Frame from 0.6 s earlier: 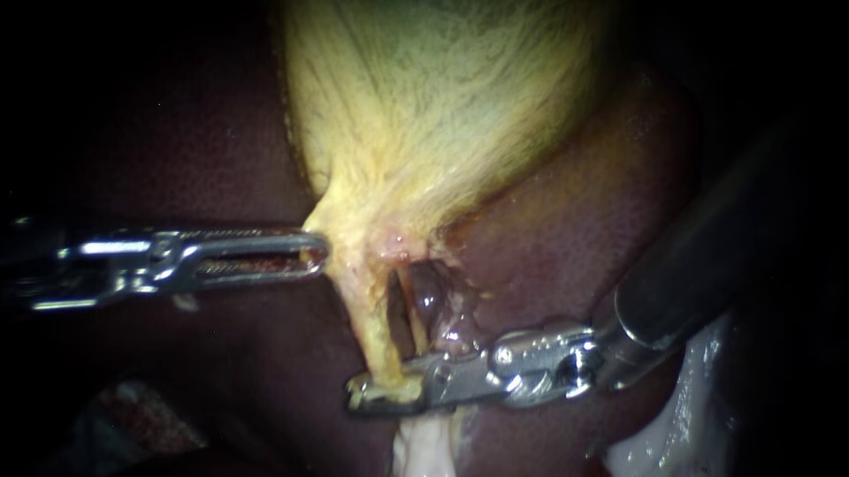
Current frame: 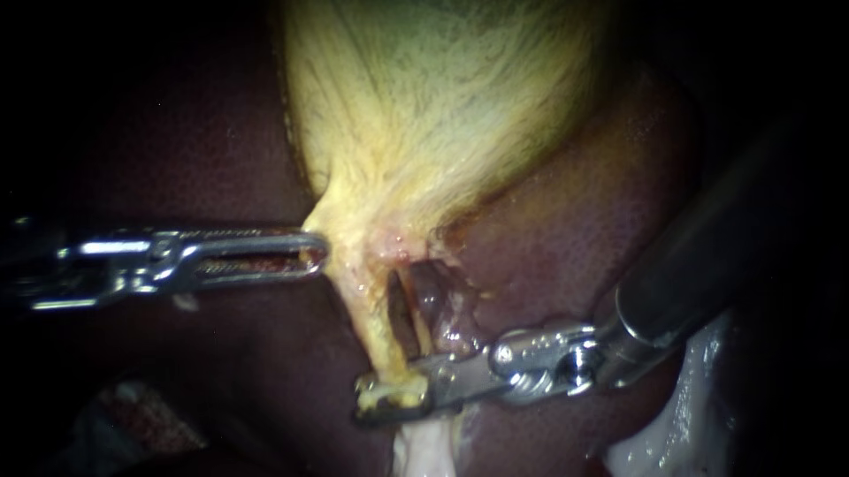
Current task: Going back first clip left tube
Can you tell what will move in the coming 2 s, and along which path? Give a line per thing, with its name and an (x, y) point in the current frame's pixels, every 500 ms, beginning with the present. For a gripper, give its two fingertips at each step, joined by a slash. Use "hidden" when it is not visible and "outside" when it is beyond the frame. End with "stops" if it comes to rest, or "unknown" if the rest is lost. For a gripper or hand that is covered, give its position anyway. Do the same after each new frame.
pale plastic surgical clip: (393, 394) (402, 364) (401, 361) (398, 362) (405, 365)
left gripper: (328, 245)/(328, 261) (322, 244)/(322, 260) (320, 241)/(320, 257) (319, 226)/(319, 242) (344, 232)/(344, 247)
right gripper: (358, 380)/(357, 417) (394, 320)/(378, 401) (426, 311)/(425, 392) (493, 276)/(493, 363) (508, 269)/(508, 358)

